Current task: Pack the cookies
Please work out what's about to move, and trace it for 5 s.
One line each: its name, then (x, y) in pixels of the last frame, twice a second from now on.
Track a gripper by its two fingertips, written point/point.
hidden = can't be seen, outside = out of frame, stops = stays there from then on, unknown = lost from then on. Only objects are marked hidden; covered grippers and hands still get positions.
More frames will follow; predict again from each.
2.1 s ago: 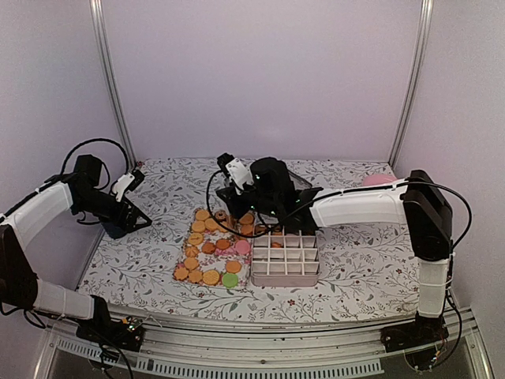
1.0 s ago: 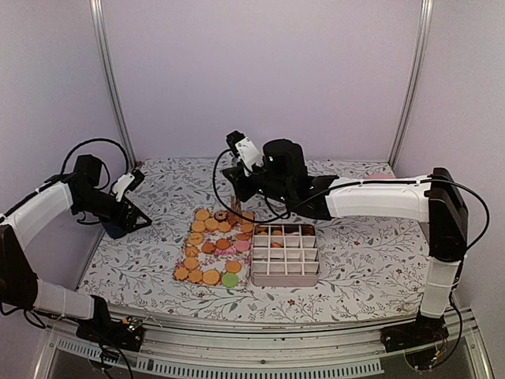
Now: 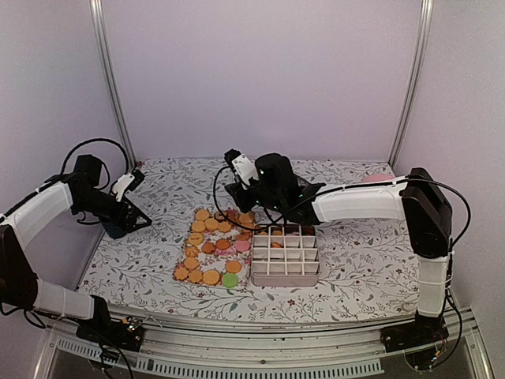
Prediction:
white-handled metal tongs: (240, 205) (240, 204) (242, 202) (257, 190) (262, 203) (262, 213) (253, 218) (228, 230) (208, 242) stops
round orange cookie: (247, 229) (246, 228) (246, 226) (256, 218) (263, 233) (264, 243) stops
robot's left gripper: (135, 209)/(150, 222) (135, 209)/(150, 222) (135, 209)/(150, 222) (136, 210)/(150, 223) (135, 210)/(150, 223) (136, 210)/(150, 223) (135, 210)/(150, 223) (135, 210)/(150, 223) (154, 213)/(168, 223) stops
robot's right gripper: (227, 187)/(237, 180) (226, 188)/(234, 182) (227, 182)/(231, 180) (248, 157)/(252, 154) (255, 182)/(259, 179) (252, 186)/(256, 183) (249, 187)/(257, 181) (246, 170)/(252, 166) (226, 182)/(238, 173) (211, 233)/(220, 226) (214, 248)/(222, 242)

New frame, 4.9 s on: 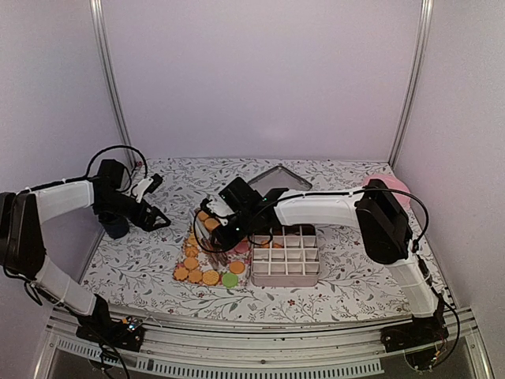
white-handled metal tongs: (210, 242) (210, 242) (206, 244) (205, 245) (202, 233) (196, 217) (187, 200) (178, 184) (178, 184) (177, 182) (175, 180)
robot's left gripper: (156, 213)/(170, 223) (154, 211)/(168, 222) (154, 211)/(168, 223) (153, 210)/(167, 222) (152, 211)/(166, 223) (154, 188)/(168, 195) (164, 179)/(175, 179) (167, 182)/(175, 182) (167, 183)/(174, 184) (167, 177)/(171, 177) (165, 185)/(166, 185)
robot's right gripper: (213, 244)/(220, 238) (218, 247)/(220, 246) (214, 248)/(219, 244) (216, 256)/(221, 252) (215, 251)/(216, 251) (213, 205)/(214, 204) (193, 199)/(194, 198) (191, 192)/(192, 191) (190, 194)/(191, 193) (190, 194)/(190, 193) (194, 198)/(195, 198)

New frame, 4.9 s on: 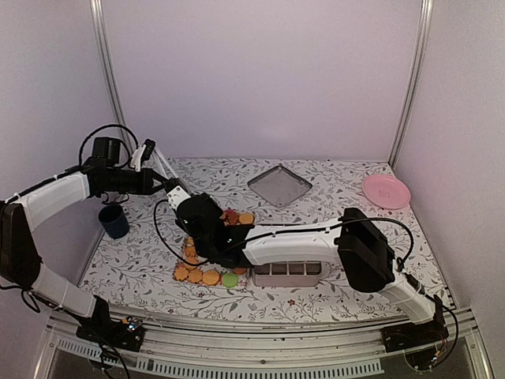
white-handled metal tongs: (175, 181) (174, 178) (164, 178) (168, 194) (170, 201) (173, 202) (179, 201) (183, 193) (183, 189) (179, 191) (177, 196)
robot's left gripper: (165, 183)/(166, 182) (163, 179)/(164, 180) (155, 173)/(155, 173) (172, 182)/(172, 182) (179, 187)/(179, 187) (180, 186)/(180, 186) (184, 185)/(189, 195) (182, 203)/(184, 217) (186, 209)/(184, 224) (186, 213)/(186, 219) (183, 217)/(183, 217)
robot's right gripper: (192, 197)/(193, 196) (205, 193)/(206, 192) (168, 200)/(187, 185) (189, 181)/(197, 175) (170, 212)/(173, 210) (168, 206)/(168, 206) (176, 209)/(176, 209) (183, 194)/(183, 193) (183, 198)/(183, 198) (176, 198)/(176, 198) (195, 209)/(187, 207)

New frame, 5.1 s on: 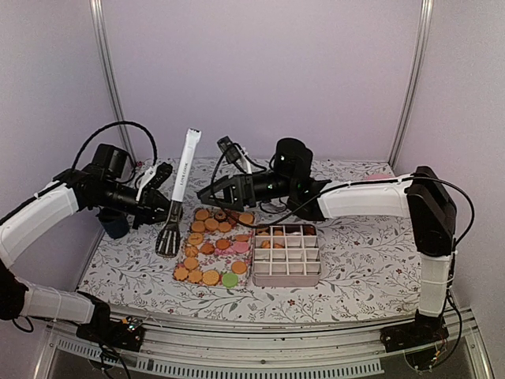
white-handled metal tongs: (177, 197) (181, 208) (185, 215) (188, 212) (196, 219) (212, 216) (228, 208) (236, 206) (239, 208) (240, 210) (240, 212)
robot's left gripper: (182, 215)/(182, 215) (183, 222)/(183, 222) (184, 228)/(184, 228) (183, 233)/(183, 233) (180, 218)/(182, 231) (154, 201)/(161, 210) (152, 203)/(160, 212) stops
robot's right gripper: (203, 200)/(200, 196) (202, 181)/(199, 167) (189, 194)/(188, 182) (187, 199)/(187, 189) (191, 204)/(194, 195) (212, 199)/(219, 191) (223, 190)/(232, 182) (227, 202)/(235, 195) (229, 202)/(236, 195) (231, 200)/(238, 195) (230, 203)/(239, 198)

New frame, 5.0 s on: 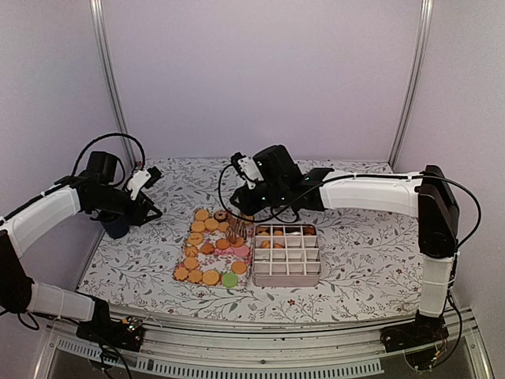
white-handled metal tongs: (241, 212) (237, 216) (234, 204) (241, 189) (238, 211) (236, 218) (235, 219) (236, 208) (268, 180) (288, 200) (299, 208)
round orange cookie: (237, 242) (235, 244) (235, 245) (235, 245) (236, 245) (235, 244) (232, 243) (233, 234) (260, 203) (283, 224) (296, 240)
robot's right gripper: (231, 202)/(239, 198) (226, 208)/(233, 205) (228, 192)/(234, 189) (238, 175)/(243, 173) (225, 205)/(235, 199) (225, 208)/(235, 201) (224, 208)/(229, 205) (227, 202)/(232, 199) (271, 160)/(276, 158) (295, 199)/(301, 196) (294, 200)/(303, 196)

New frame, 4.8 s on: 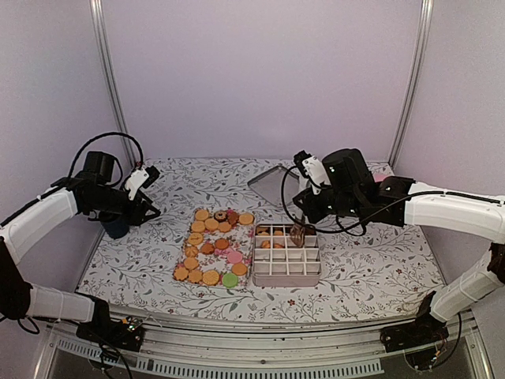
white-handled metal tongs: (301, 213) (297, 201) (249, 205) (225, 212) (224, 216) (223, 217) (225, 215) (225, 213) (224, 217) (226, 211) (243, 195)
round dark orange cookie: (222, 244) (222, 244) (222, 244) (222, 244) (222, 244) (222, 244) (222, 244) (222, 244) (223, 243) (226, 236) (241, 221)
robot's right gripper: (295, 200)/(301, 196) (291, 189)/(300, 184) (233, 173)/(241, 168) (214, 202)/(223, 196) (212, 204)/(222, 197) (211, 205)/(221, 198) (215, 207)/(224, 200) (214, 199)/(224, 192) (211, 207)/(220, 200) (214, 205)/(220, 200) (231, 174)/(238, 169)

